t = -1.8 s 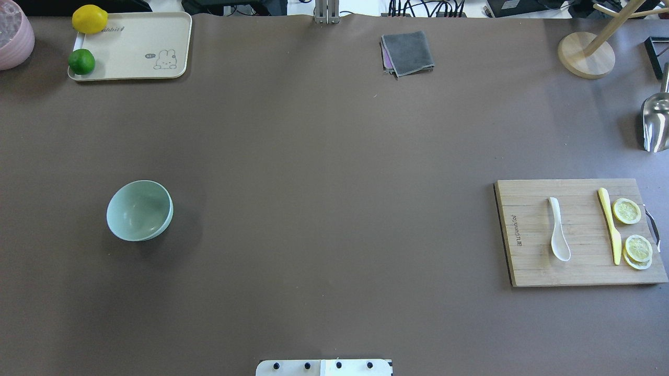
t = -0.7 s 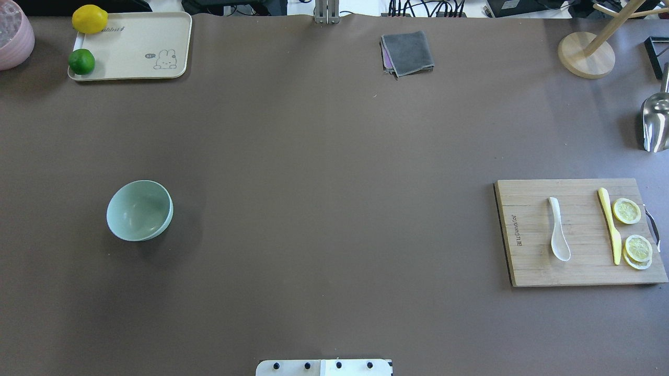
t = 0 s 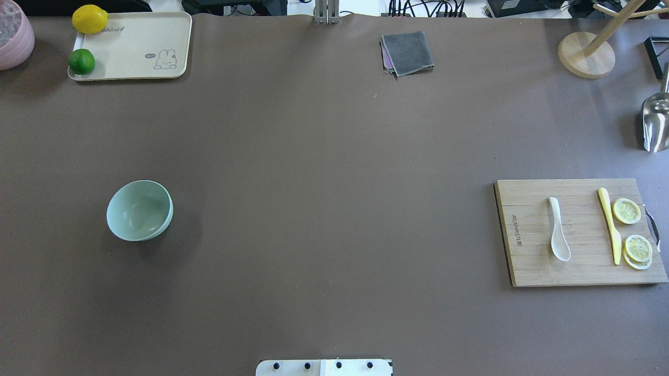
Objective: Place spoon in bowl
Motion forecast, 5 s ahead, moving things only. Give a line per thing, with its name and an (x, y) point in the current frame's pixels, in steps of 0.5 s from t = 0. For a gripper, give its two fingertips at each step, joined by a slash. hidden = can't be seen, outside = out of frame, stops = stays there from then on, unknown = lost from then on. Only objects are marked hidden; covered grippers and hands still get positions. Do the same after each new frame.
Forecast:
light green bowl: (140, 210) (140, 210) (140, 210) (140, 210) (140, 210) (140, 210) (143, 210) (188, 196) (234, 186) (294, 200) (331, 214)
robot's left gripper: outside outside outside outside/(39, 151) (79, 169)/(118, 174) (105, 185)/(139, 192) (116, 196)/(137, 201) (137, 194)/(138, 194) (211, 186)/(213, 186) (267, 205)/(270, 205) (301, 219)/(303, 219)
robot's right gripper: outside outside outside outside (663, 169)/outside (637, 179)/outside (617, 180)/(650, 171) (600, 180)/(635, 172) (563, 184)/(600, 180) (555, 195)/(588, 194) (553, 205)/(585, 206)

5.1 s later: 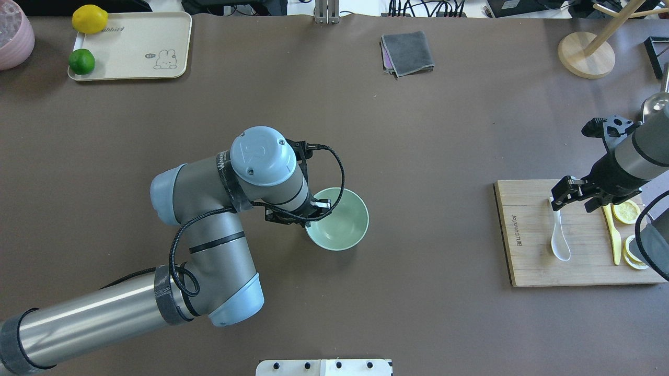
light green bowl: (337, 218) (347, 223) stops
white ceramic spoon: (559, 232) (559, 232) (559, 232) (560, 232) (540, 222) (491, 217) (431, 216) (371, 215) (352, 216) stops
robot's left gripper: (305, 222)/(307, 222) (317, 230)/(319, 229) (320, 229)/(322, 229) (315, 226)/(327, 225) (270, 212)/(309, 211) (192, 198)/(232, 203) (140, 183)/(180, 191) (135, 180)/(175, 189) (132, 176)/(173, 184) (94, 152)/(135, 160) outside/(11, 139)
robot's right gripper: (554, 207)/(585, 208) (550, 210)/(579, 212) (544, 213)/(569, 216) (548, 216)/(562, 217) (540, 211)/(547, 211) (460, 184)/(467, 185) (393, 180)/(400, 181) (361, 192)/(369, 194) (349, 185)/(368, 188) (430, 145)/(470, 148) (591, 137)/(630, 132)

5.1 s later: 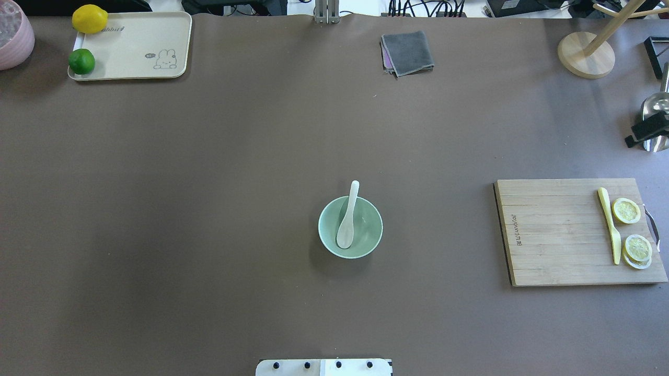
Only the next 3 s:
robot's right gripper: (629, 143)/(668, 137) outside outside outside outside outside outside

